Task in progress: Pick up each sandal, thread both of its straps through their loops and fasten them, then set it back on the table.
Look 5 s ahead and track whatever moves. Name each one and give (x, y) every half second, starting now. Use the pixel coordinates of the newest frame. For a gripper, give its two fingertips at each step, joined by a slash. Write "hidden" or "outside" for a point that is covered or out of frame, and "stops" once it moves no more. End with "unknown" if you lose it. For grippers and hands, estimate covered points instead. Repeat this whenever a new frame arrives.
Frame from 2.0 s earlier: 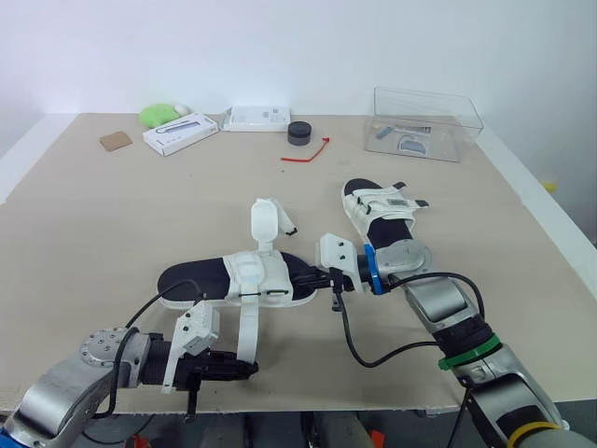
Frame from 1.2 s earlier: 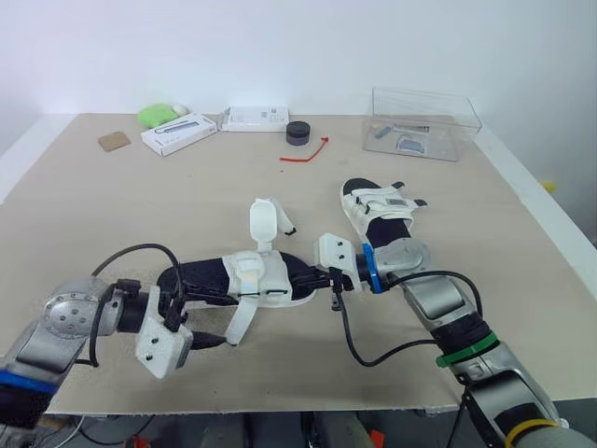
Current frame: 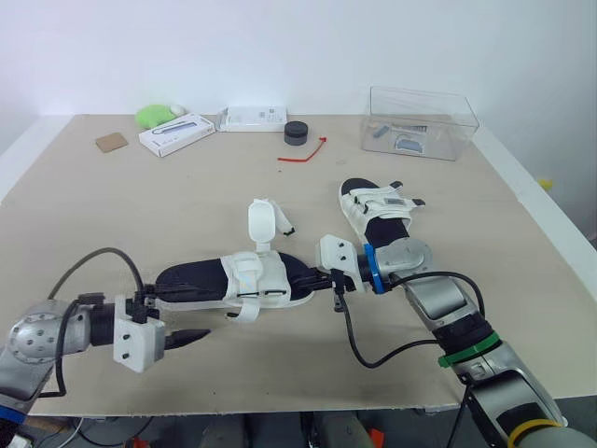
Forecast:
left gripper: (201, 288)/(211, 330) (222, 281)/(220, 319) (254, 294)/(243, 324) (275, 306)/(260, 332) (268, 303)/(255, 327) (246, 291)/(238, 312) (251, 305)/(242, 323) (259, 318)/(250, 342) (241, 272)/(237, 313) (246, 286)/(240, 320) (271, 303)/(259, 329)

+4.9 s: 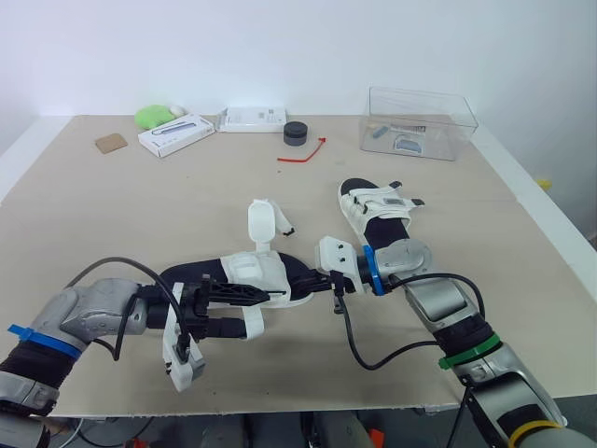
white sandal with black insole: (237, 278) (237, 279) (239, 275) (248, 263) (249, 262) (249, 262) (249, 263) (248, 263) (248, 264) (247, 272) (246, 281)
left gripper: (271, 298)/(258, 328) (271, 323)/(263, 333) (269, 280)/(266, 283) (260, 235)/(262, 233) (268, 245)/(271, 244) (265, 240)/(268, 239) (265, 234)/(269, 236) (261, 206)/(273, 218) (260, 226)/(263, 231) (258, 232)/(260, 234) (255, 234)/(258, 235)

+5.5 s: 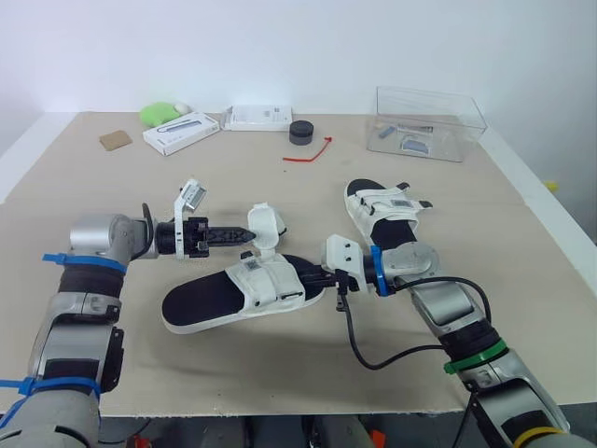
left gripper: (253, 237)/(257, 235) (264, 234)/(272, 212) (268, 220)/(277, 196) (270, 203)/(279, 183) (272, 187)/(282, 169) (276, 187)/(279, 184) (288, 232)/(289, 232) (297, 265)/(293, 273) (299, 256)/(285, 290) (268, 263)/(271, 298) (274, 307)/(290, 339)

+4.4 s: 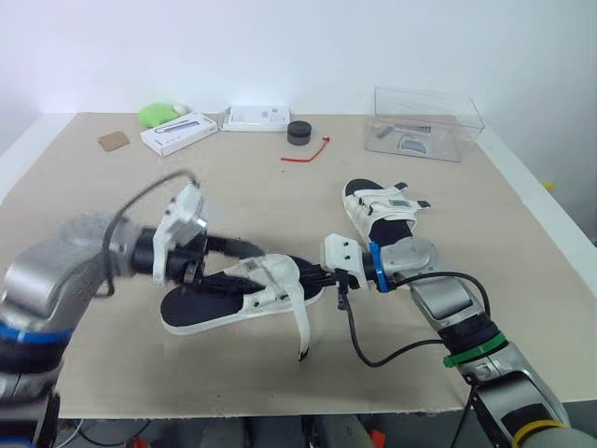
white sandal with black insole: (243, 293) (244, 289) (248, 279) (251, 272) stops
left gripper: (266, 252)/(266, 287) (275, 308)/(291, 341) (269, 301)/(285, 334) (270, 308)/(282, 340) (286, 327)/(293, 346) (296, 314)/(300, 316) (283, 276)/(285, 277) (281, 245)/(284, 244) (285, 252)/(287, 251) (289, 259)/(291, 259) (290, 263)/(293, 263)

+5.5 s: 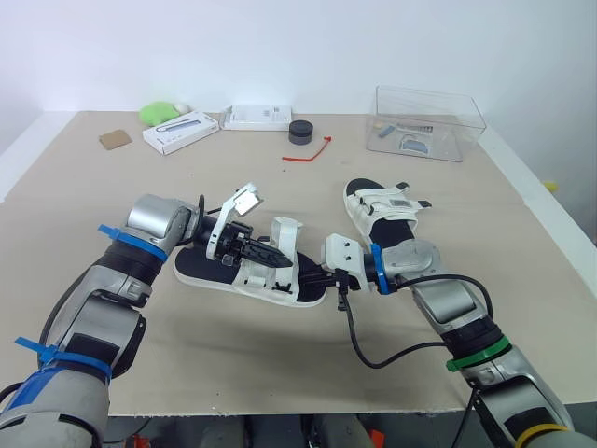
left gripper: (290, 264)/(293, 264) (288, 267)/(291, 268) (289, 274)/(292, 275) (296, 259)/(299, 260) (294, 261)/(297, 263) (284, 286)/(285, 288) (260, 285)/(245, 329) (271, 300)/(279, 337) (274, 301)/(290, 335) (283, 326)/(285, 328) (286, 324)/(280, 333)

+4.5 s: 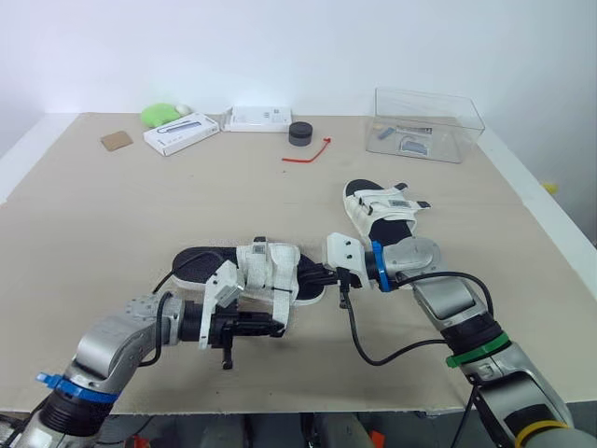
left gripper: (283, 326)/(285, 328) (286, 324)/(280, 333) (289, 323)/(275, 339) (293, 322)/(271, 344) (294, 303)/(288, 309) (292, 253)/(294, 253) (283, 242)/(286, 242) (279, 239)/(284, 245) (294, 206)/(302, 228) (293, 237)/(296, 244) (262, 196)/(265, 205)

